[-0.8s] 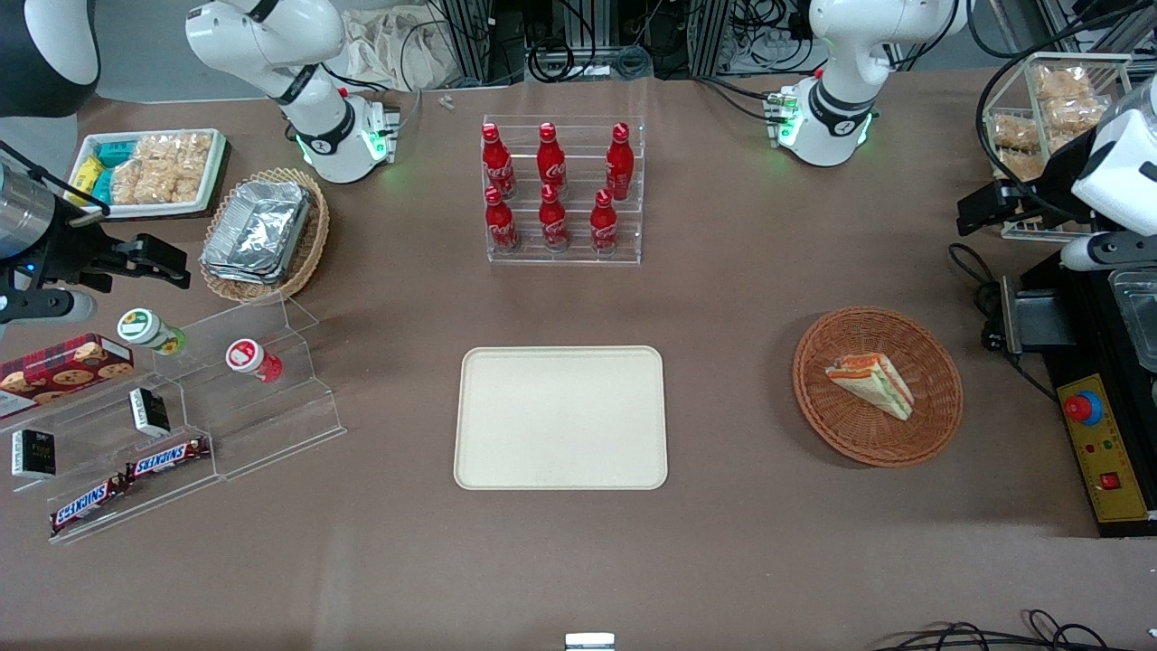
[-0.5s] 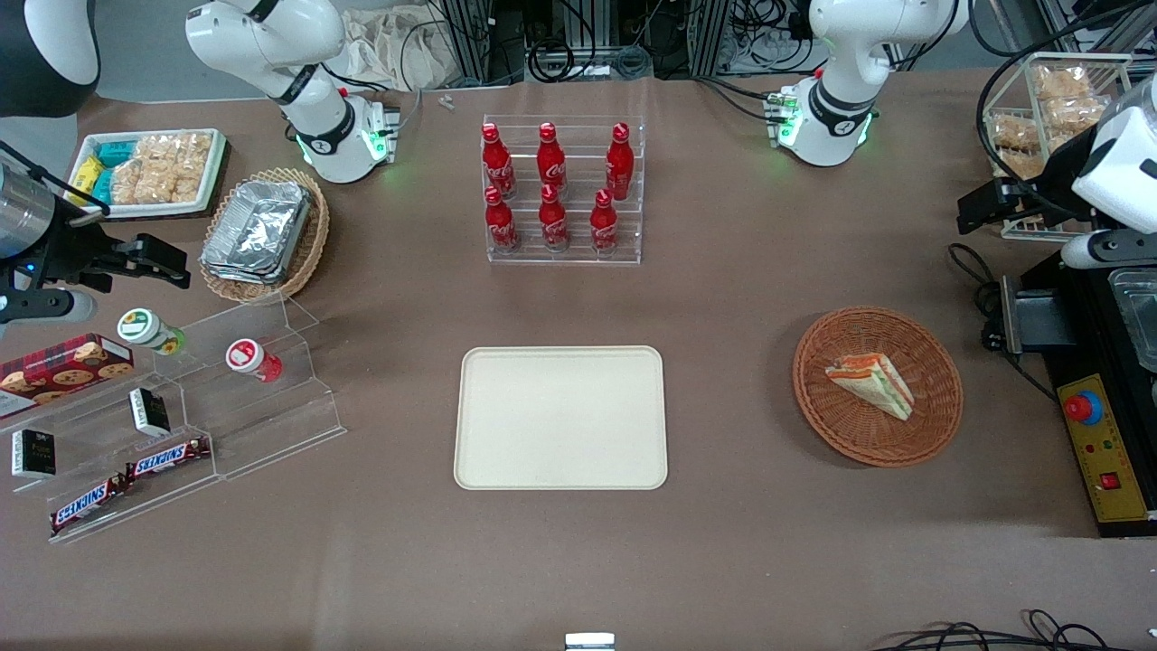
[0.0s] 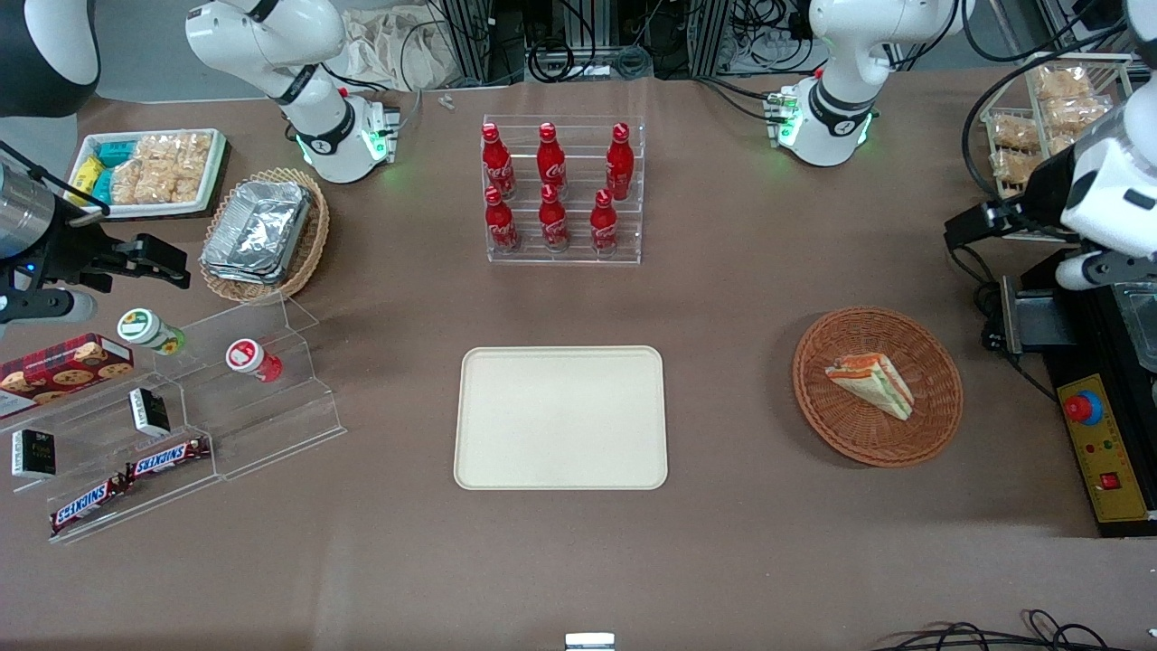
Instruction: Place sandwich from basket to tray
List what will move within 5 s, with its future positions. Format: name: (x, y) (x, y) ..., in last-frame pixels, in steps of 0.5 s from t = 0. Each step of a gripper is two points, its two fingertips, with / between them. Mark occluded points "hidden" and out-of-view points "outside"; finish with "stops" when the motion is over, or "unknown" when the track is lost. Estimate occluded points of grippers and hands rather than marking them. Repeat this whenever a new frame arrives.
triangular sandwich: (873, 383) (873, 383) (873, 383) (873, 383) (873, 383) (876, 379) (882, 367) (889, 354) (806, 355) (715, 362) (653, 389)
gripper: (952, 252)/(1022, 235) (914, 316)/(967, 285) (890, 352)/(928, 314) (868, 383)/(896, 342) (865, 394)/(889, 354) (868, 396)/(888, 362) (880, 391)/(885, 381) (893, 362)/(899, 354) (828, 328)/(838, 323) (702, 338)/(712, 337) (645, 375)/(654, 376)

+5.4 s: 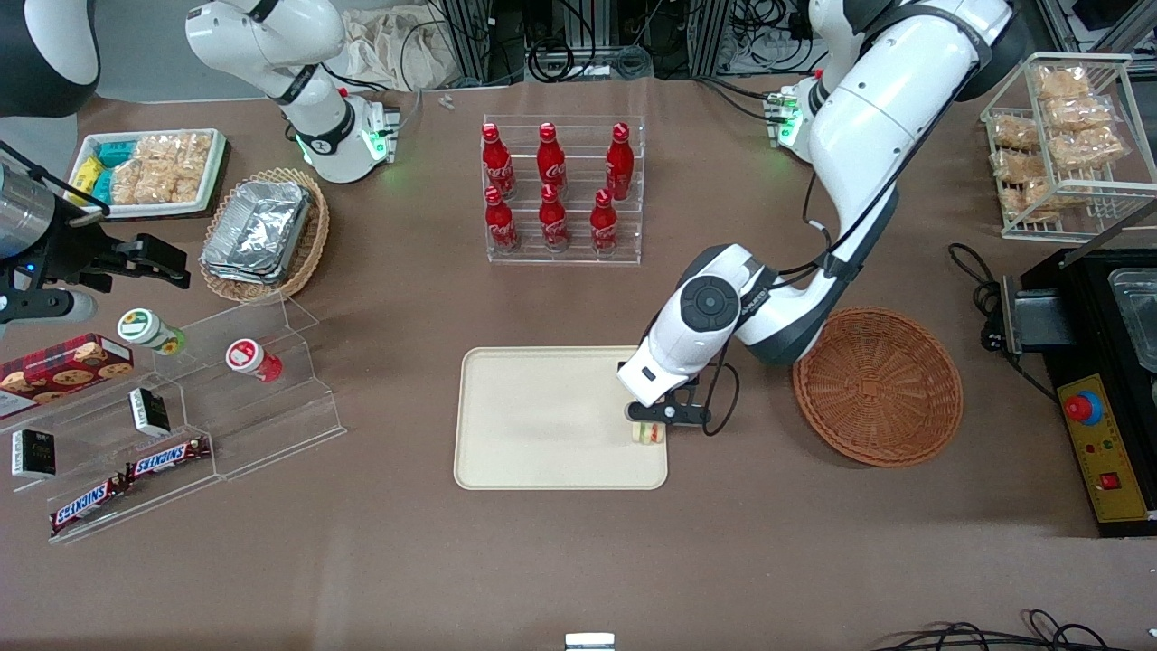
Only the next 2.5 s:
gripper: (641, 394)/(650, 395) (631, 399)/(650, 400) (617, 417)/(667, 415) (664, 416)/(721, 406) (740, 393)/(799, 377) (884, 300)/(951, 287)

